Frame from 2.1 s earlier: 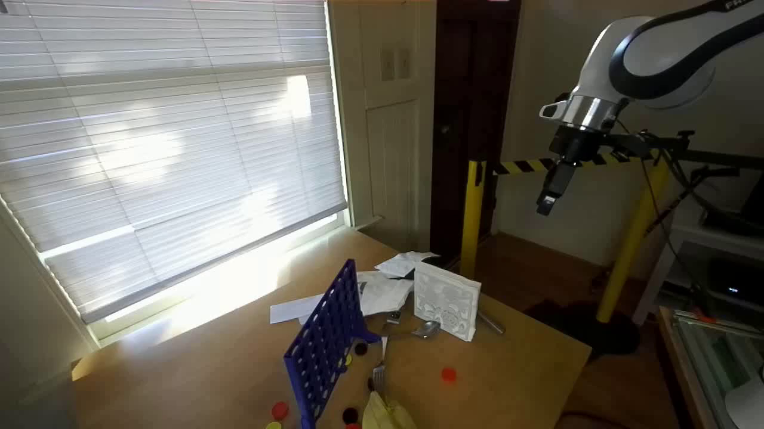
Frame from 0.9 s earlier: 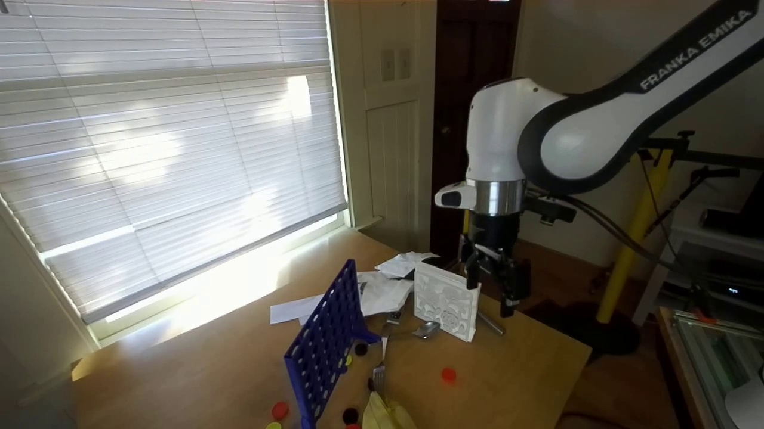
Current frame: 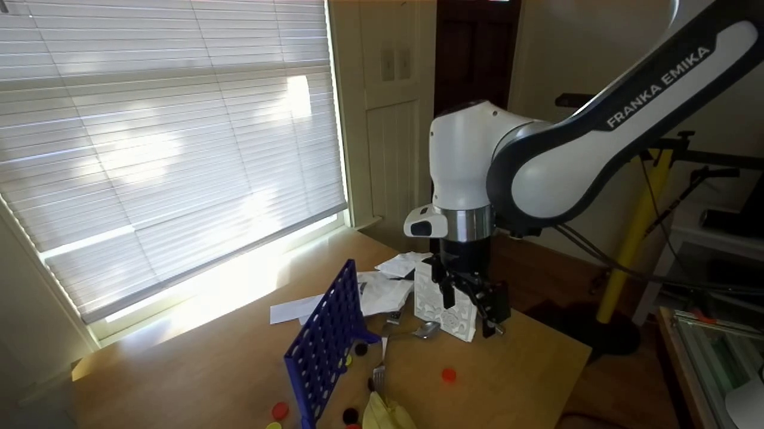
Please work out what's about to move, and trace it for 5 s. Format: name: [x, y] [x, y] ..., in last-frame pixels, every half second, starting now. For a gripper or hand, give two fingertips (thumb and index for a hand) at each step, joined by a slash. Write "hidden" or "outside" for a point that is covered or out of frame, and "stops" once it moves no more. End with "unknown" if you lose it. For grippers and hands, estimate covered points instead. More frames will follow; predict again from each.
gripper: [450, 305]/[486, 331] [403, 376]/[443, 410] [394, 406]/outside outside outside outside outside outside outside outside outside

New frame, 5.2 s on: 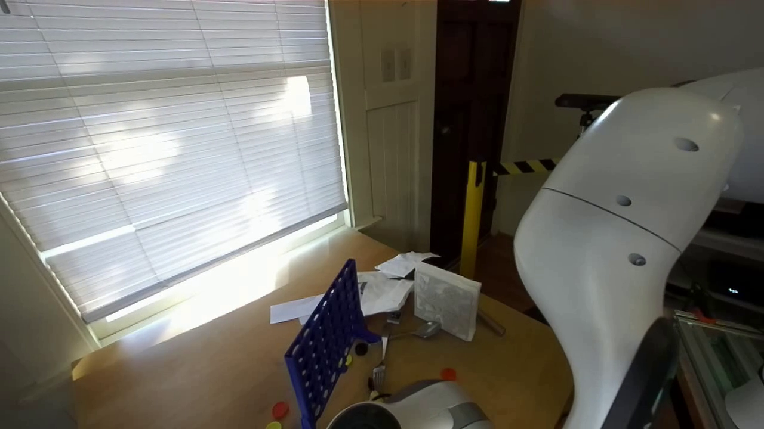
small brown round object: hidden hidden hidden hidden hidden hidden hidden [461, 345] [469, 316] [461, 296] [439, 266]
gripper: outside outside outside outside outside outside [418, 425]/outside [450, 323]/[449, 349] [459, 305]/[452, 327] [465, 279]/[452, 293] [443, 259]/[424, 267]

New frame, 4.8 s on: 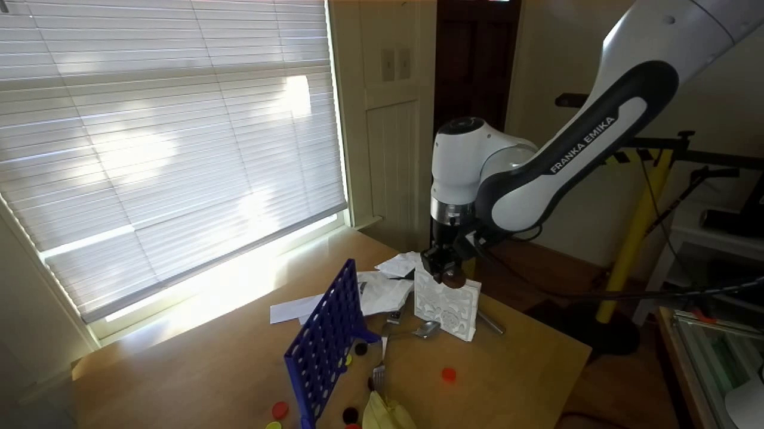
small brown round object: [454, 278] [437, 257] [431, 240] [426, 225] [422, 228] [410, 238] [396, 258] [393, 279] stops
gripper: [455, 269]/[438, 279] [441, 244]/[421, 250] [442, 238]/[423, 244] [427, 220]/[410, 225] [427, 221]/[412, 227] [411, 232]/[396, 239] [397, 252]/[384, 261] [397, 275]/[384, 284] [403, 272]/[383, 287] [392, 253]/[370, 269] [410, 251]/[391, 269]

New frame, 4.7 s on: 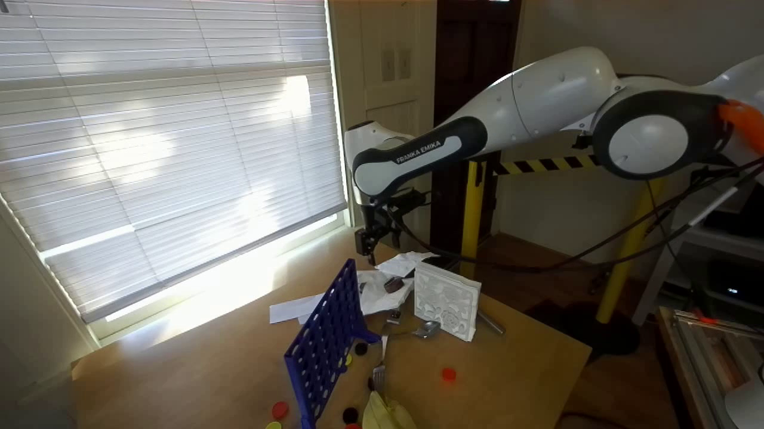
gripper: [397, 247]/[374, 263] [412, 265]/[397, 285] [419, 288]/[411, 315] [408, 307]/[402, 339] [369, 355]/[368, 400] [353, 375]/[363, 425] [350, 386]/outside outside outside outside outside

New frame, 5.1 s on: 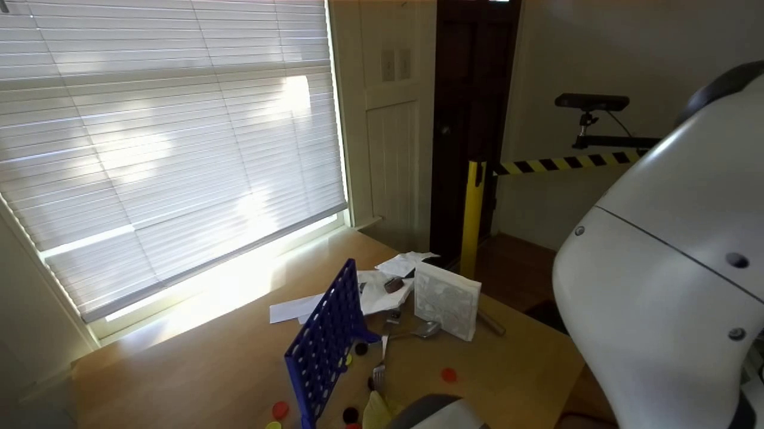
white paper towel: hidden hidden hidden hidden hidden hidden hidden hidden hidden [461, 397] [488, 384]
gripper: outside outside outside outside outside outside outside outside outside [486, 337]/[484, 339] [490, 332]/[489, 334]

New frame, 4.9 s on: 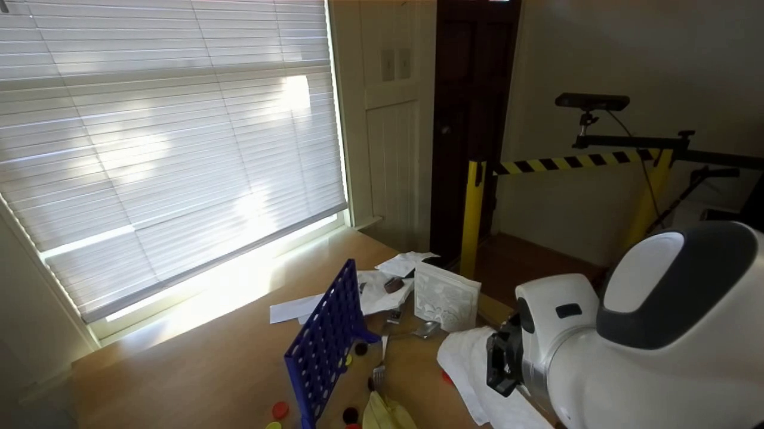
human hand: outside outside [758, 81]/[751, 94] [759, 97]/[751, 107] [760, 113]/[751, 121] [758, 133]/[746, 141] outside outside outside outside outside
gripper: [492, 330]/[490, 332] [474, 328]/[473, 330] [487, 315]/[486, 317] [526, 304]/[524, 308] [577, 276]/[551, 299] [565, 288]/[524, 324] [497, 331]/[466, 367] [492, 376]/[460, 414] [485, 373]/[452, 408] [484, 391]/[452, 422] [499, 413]/outside

